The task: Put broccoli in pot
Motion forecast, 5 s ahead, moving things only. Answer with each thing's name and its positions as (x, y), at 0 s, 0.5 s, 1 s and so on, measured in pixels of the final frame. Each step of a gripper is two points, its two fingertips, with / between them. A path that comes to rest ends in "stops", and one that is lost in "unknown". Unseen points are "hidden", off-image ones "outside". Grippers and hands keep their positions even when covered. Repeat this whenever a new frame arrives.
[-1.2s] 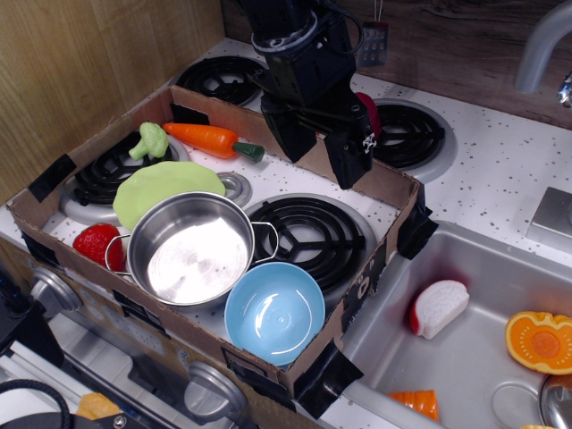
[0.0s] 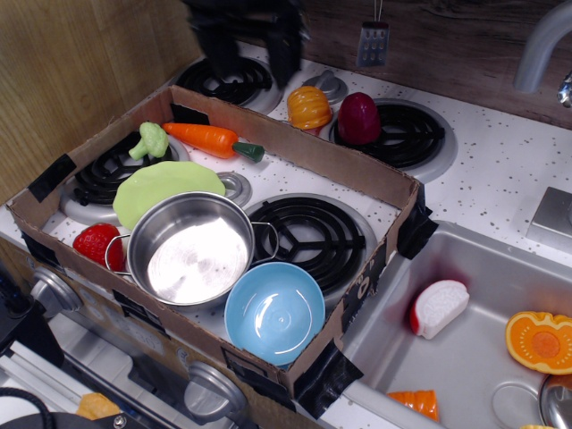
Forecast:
green toy broccoli: (150, 141) (150, 141) (150, 141) (150, 141) (150, 141) (152, 141) (156, 132) (161, 110) (147, 60) (149, 110) (152, 160)
black robot gripper: (223, 79)/(282, 87) (184, 74)/(246, 76) (151, 92)/(215, 86) (131, 112)/(194, 101) (123, 119)/(183, 108) (130, 138)/(187, 126) (137, 140)/(189, 129) (144, 118)/(187, 113) (128, 69)/(169, 69) (129, 122)/(175, 119) (131, 175)/(181, 170)

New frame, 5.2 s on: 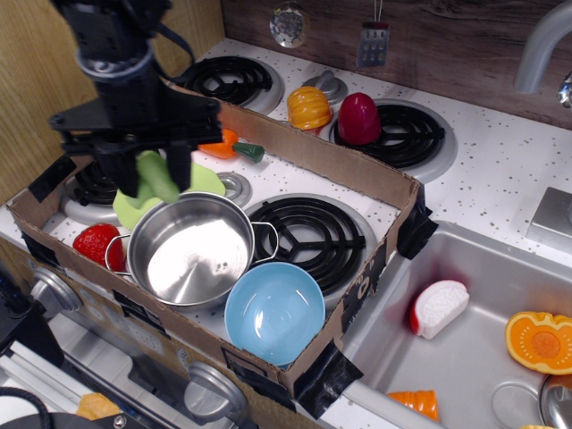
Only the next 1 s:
green toy broccoli: (153, 180) (173, 243) (185, 281)
black robot gripper: (131, 196)/(183, 190) (150, 213)/(217, 207) (161, 223)/(238, 216)

